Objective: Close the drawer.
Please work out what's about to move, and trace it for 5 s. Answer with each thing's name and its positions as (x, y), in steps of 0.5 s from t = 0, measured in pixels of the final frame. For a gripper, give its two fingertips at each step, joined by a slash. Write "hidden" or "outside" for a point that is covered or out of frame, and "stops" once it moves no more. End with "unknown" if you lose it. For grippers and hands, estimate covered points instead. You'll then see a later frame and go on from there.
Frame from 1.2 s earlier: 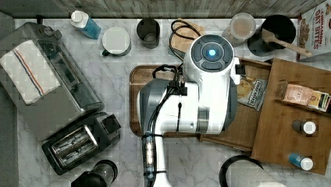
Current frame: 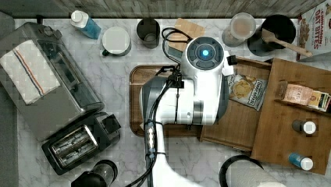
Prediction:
wooden drawer with black handle: (236, 102) (236, 102) (236, 102) (236, 102) (236, 102) (239, 102) (251, 105) (270, 110) (277, 112) (285, 113) (286, 114)
bag of chips: (243, 89) (243, 89) (243, 89) (243, 89) (243, 89) (245, 89) (257, 92) (274, 96) hidden hidden hidden
gripper: (195, 83)/(190, 81) (185, 75)/(180, 73) (180, 83)/(176, 81) (181, 87)/(177, 85) (184, 81)/(180, 80) (194, 84)/(190, 83) (210, 88)/(205, 87) (232, 94)/(228, 93) (246, 97)/(242, 96) stops

